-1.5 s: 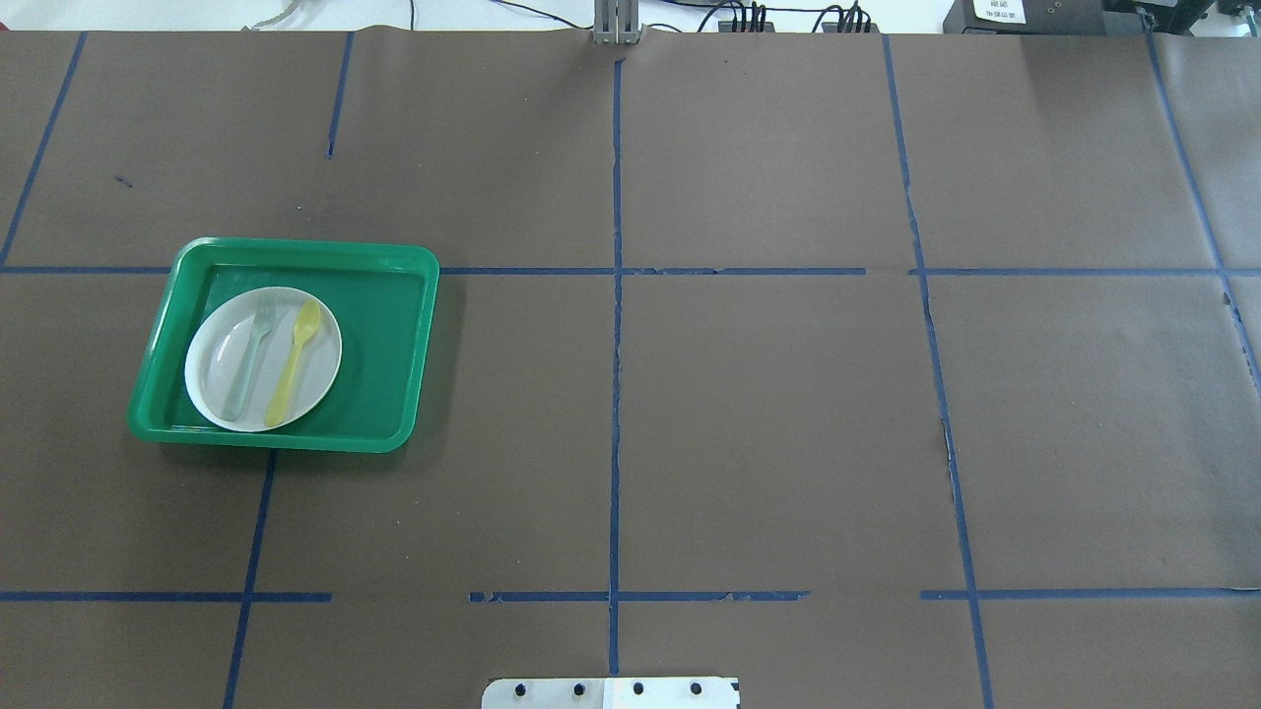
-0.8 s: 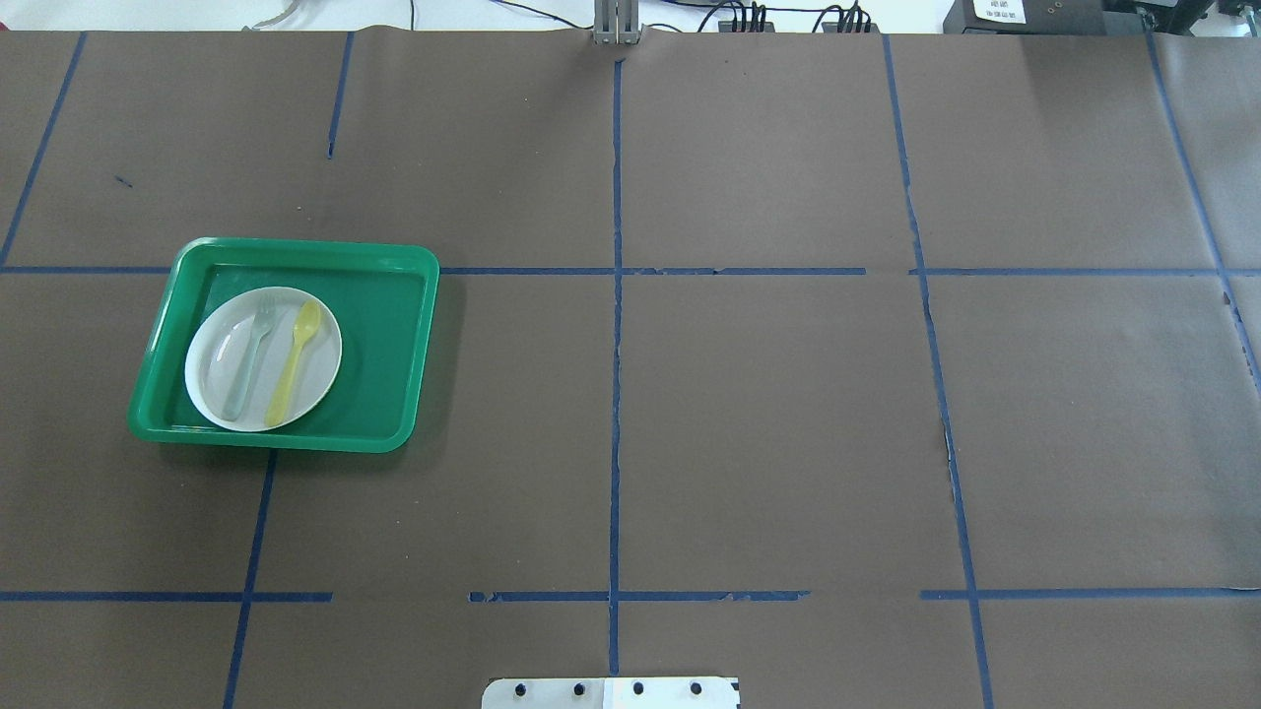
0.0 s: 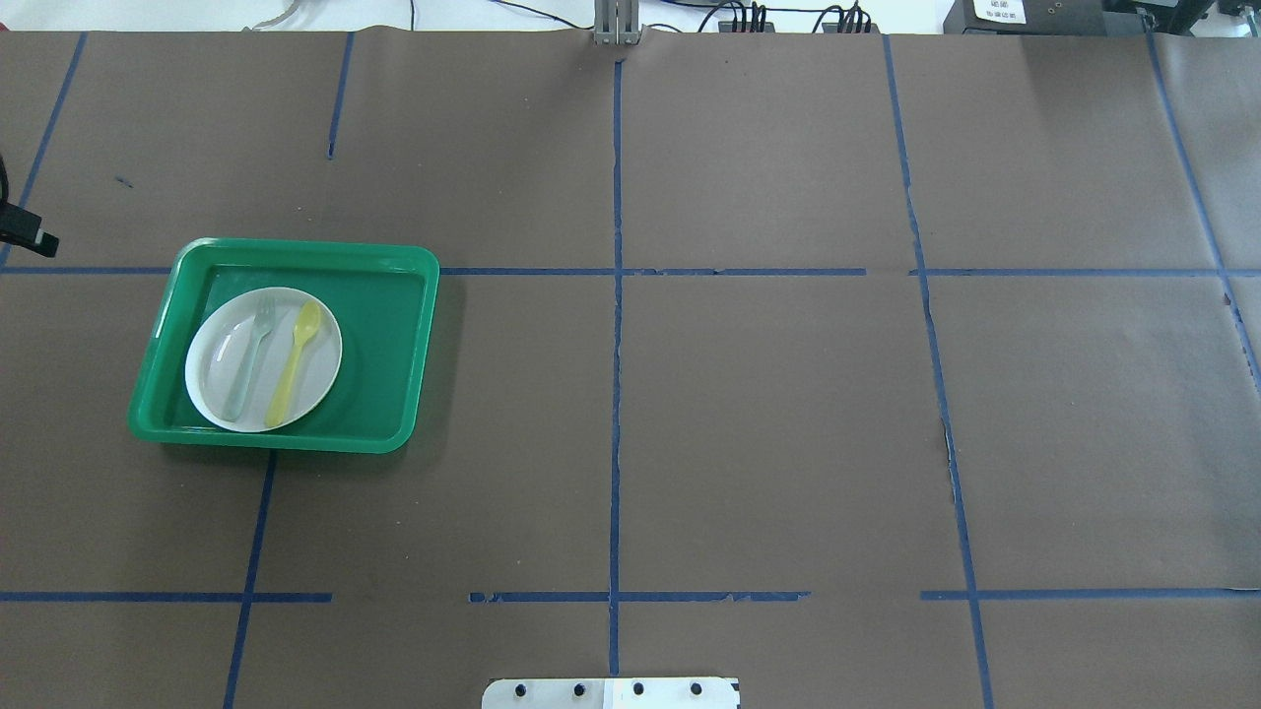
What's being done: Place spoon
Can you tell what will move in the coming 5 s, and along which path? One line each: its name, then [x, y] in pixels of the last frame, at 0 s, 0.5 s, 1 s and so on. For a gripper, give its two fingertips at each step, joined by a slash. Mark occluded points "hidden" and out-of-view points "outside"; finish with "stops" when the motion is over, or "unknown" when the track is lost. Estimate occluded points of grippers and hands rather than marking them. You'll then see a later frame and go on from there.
yellow plastic spoon: [296, 360] [296, 360] [296, 360] [296, 360] [296, 360] [296, 360] [297, 360] [300, 360] [312, 337] [347, 319] [363, 326]
robot's left gripper: outside/[44, 245] [147, 261]/[215, 262] [220, 309]/[279, 314] [242, 343]/[293, 349] [251, 361]/[300, 367] [262, 369]/[307, 375] [275, 373]/[298, 376] [285, 372]/[295, 374] [299, 350]/[305, 350] [338, 330]/[344, 330] [356, 343]/[362, 342]

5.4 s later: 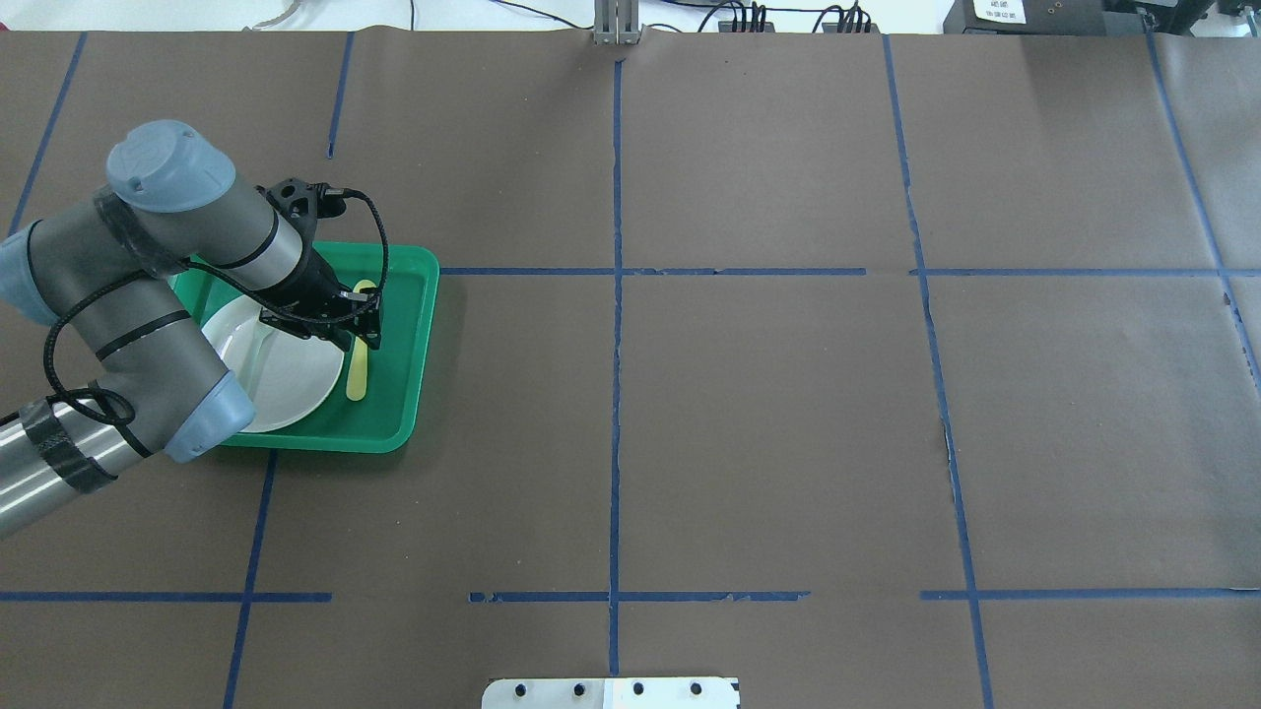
robot's left gripper: [345, 341]/[369, 340] [270, 277]/[330, 273] [66, 214]/[126, 222] outside outside outside outside outside outside outside outside

